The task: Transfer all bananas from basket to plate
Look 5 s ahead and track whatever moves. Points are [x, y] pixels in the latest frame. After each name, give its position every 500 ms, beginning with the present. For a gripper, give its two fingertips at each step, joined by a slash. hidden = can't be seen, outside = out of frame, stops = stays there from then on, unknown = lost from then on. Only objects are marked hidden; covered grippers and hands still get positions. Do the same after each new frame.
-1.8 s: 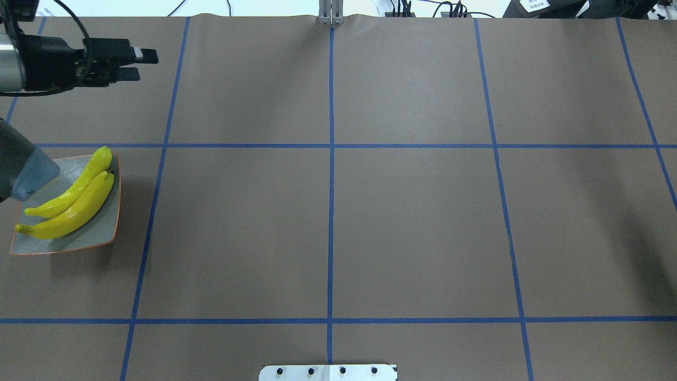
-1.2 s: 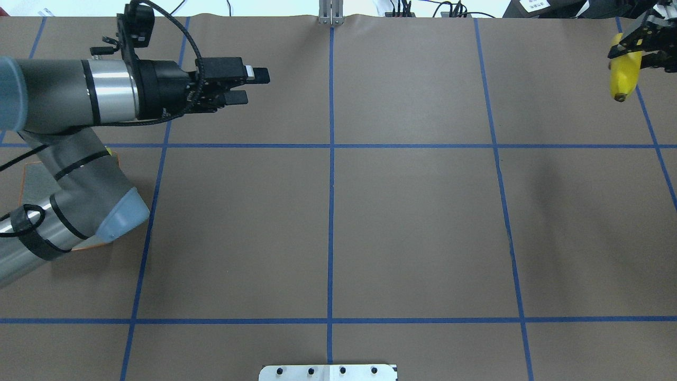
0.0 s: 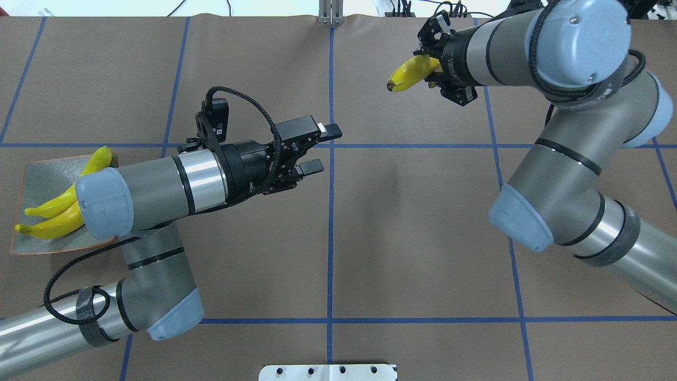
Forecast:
yellow banana: [415, 71] [388, 102] [363, 130] [355, 133] [346, 134] [344, 135] [342, 135] [341, 135] [304, 144] [241, 162] [134, 131]
robot's left gripper: [322, 161]/[339, 130] [326, 166]/[343, 135] [326, 156]/[341, 124] [329, 153]/[344, 123] [330, 153]/[345, 122] [333, 150]/[346, 124] [338, 143]/[345, 129] [335, 145]/[342, 131] [315, 153]/[322, 141] [229, 171]/[237, 169] [117, 138]/[125, 143]
robot's right gripper: [417, 54]/[426, 77] [384, 88]/[394, 110] [373, 111]/[384, 133] [362, 111]/[374, 134] [353, 112]/[365, 135] [350, 115]/[362, 138] [348, 115]/[361, 138] [348, 100]/[369, 134] [370, 72]/[404, 115] [452, 61]/[491, 94] [549, 65]/[595, 85]

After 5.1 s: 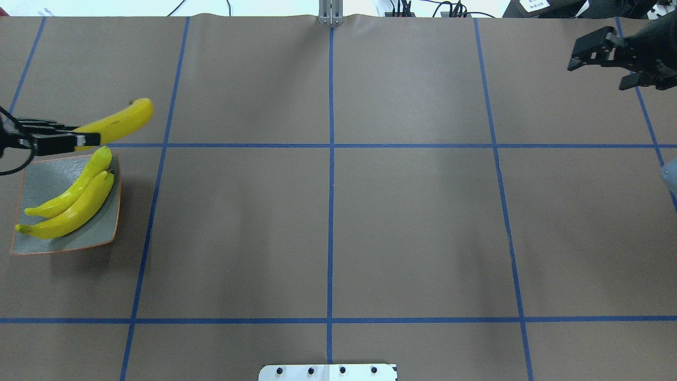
yellow banana: [114, 125] [33, 124] [18, 145] [28, 173] [44, 197] stops
robot's left gripper: [95, 134]/[103, 139] outside/[1, 142] outside outside outside/[1, 201] [17, 143]/[29, 181] [51, 103]/[70, 129] stops
robot's right gripper: [567, 68]/[614, 85] [661, 84]/outside outside outside outside outside outside outside outside outside outside

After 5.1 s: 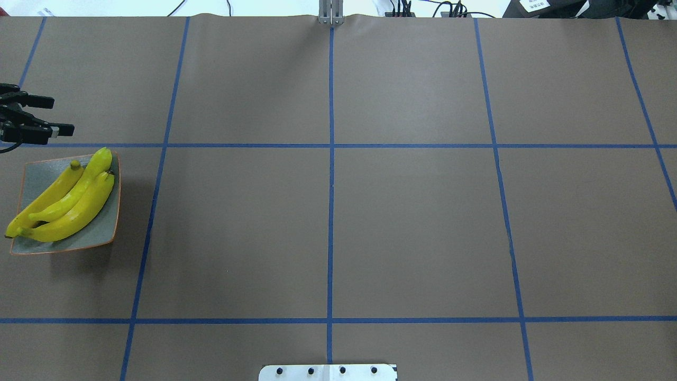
yellow banana: hidden hidden hidden hidden hidden hidden hidden [446, 93] [409, 113] [355, 144] [348, 154]
robot's left gripper: [54, 104]/[73, 130] [54, 105]/[73, 131] [53, 110]/[71, 134] [70, 102]/[89, 119] [122, 95]/[140, 94] [194, 112]/[212, 103] [279, 147]/[301, 139] [314, 157]/[338, 149] [323, 165]/[347, 158] [332, 173]/[357, 167] [335, 174]/[358, 168]
robot's right gripper: outside outside outside outside outside outside [610, 75]/[624, 86] [484, 67]/[497, 81] [394, 92]/[408, 107] [351, 122]/[365, 138] [342, 131]/[357, 147]

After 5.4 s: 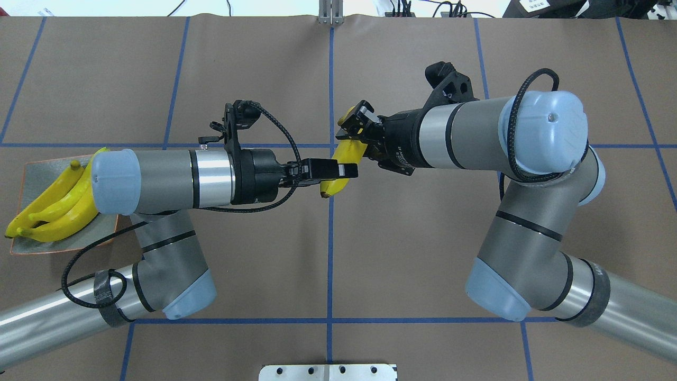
yellow banana: [345, 157] [345, 155] [276, 152] [183, 165] [109, 186] [84, 200] [85, 209] stops
robot's left gripper: [343, 172]/[358, 169] [342, 172]/[352, 170] [279, 171]/[288, 172] [172, 185]/[180, 193] [82, 210]/[89, 222] [55, 216]/[62, 230] [51, 213]/[58, 228] [41, 200]/[59, 237] [37, 184]/[60, 214] outside outside
robot's right gripper: [339, 135]/[354, 150] [338, 113]/[372, 144] [419, 97]/[454, 122] [522, 107]/[561, 118] [619, 114]/[661, 110] [668, 118]/outside outside outside outside outside outside

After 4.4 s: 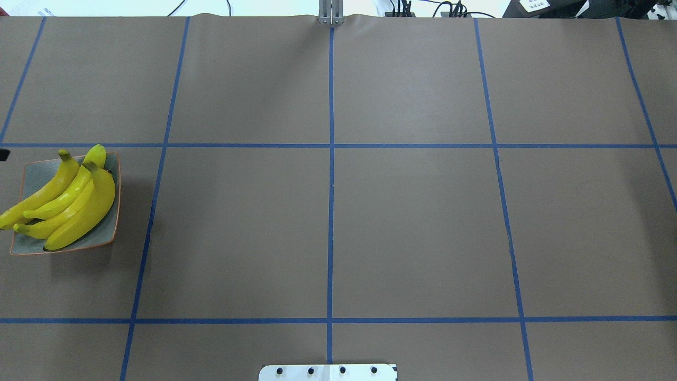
robot's left gripper: outside/[7, 156] outside outside outside outside outside stops

